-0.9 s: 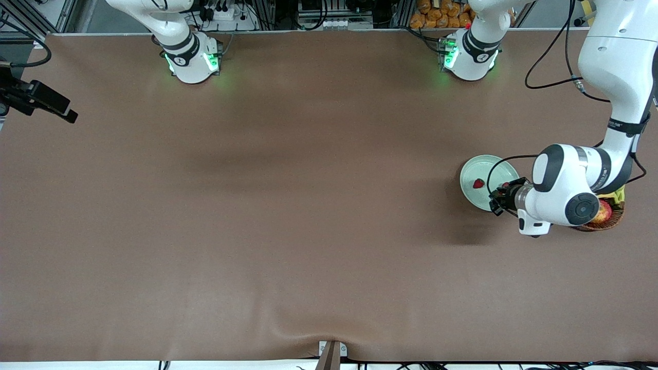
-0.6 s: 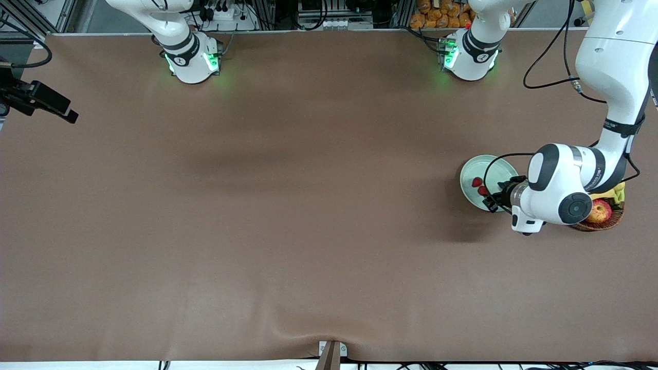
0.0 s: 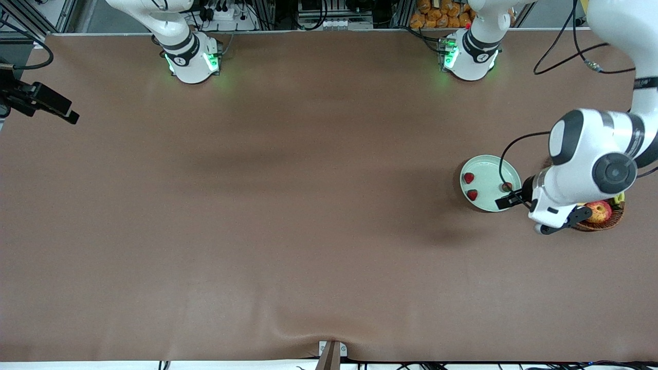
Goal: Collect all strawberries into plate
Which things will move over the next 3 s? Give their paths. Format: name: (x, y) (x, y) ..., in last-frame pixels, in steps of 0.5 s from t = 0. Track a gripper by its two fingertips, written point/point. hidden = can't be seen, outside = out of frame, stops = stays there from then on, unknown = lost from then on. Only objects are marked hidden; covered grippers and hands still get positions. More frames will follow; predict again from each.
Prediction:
robot's left gripper: (504, 201)/(533, 188) (509, 173)/(547, 169) (540, 127)/(585, 129) (542, 117)/(589, 121) stops
robot's right gripper: (37, 114)/(77, 120) (35, 116)/(75, 124) (38, 119)/(78, 126) (38, 122)/(78, 129) stops

